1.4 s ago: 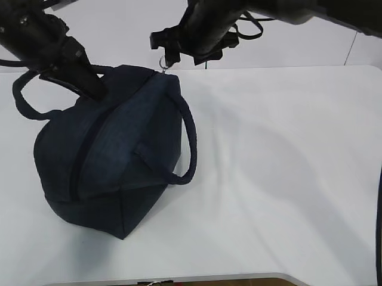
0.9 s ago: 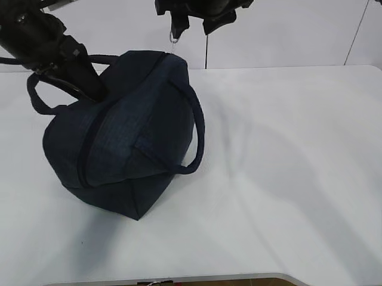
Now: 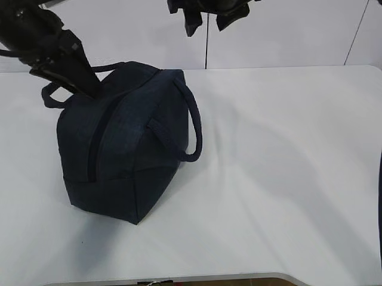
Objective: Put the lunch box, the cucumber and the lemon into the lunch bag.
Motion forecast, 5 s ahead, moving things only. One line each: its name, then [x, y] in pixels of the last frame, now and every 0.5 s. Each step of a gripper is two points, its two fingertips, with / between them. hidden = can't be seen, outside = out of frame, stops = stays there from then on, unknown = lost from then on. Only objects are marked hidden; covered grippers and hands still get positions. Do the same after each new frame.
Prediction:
robot's left gripper: [98, 90]/[109, 91] [61, 72]/[77, 73] [2, 15]/[21, 15] outside outside stops
robot's right gripper: [191, 32]/[218, 26] [192, 17]/[220, 11] [219, 9]/[251, 3] [277, 7]/outside [330, 31]/[368, 22] outside outside stops

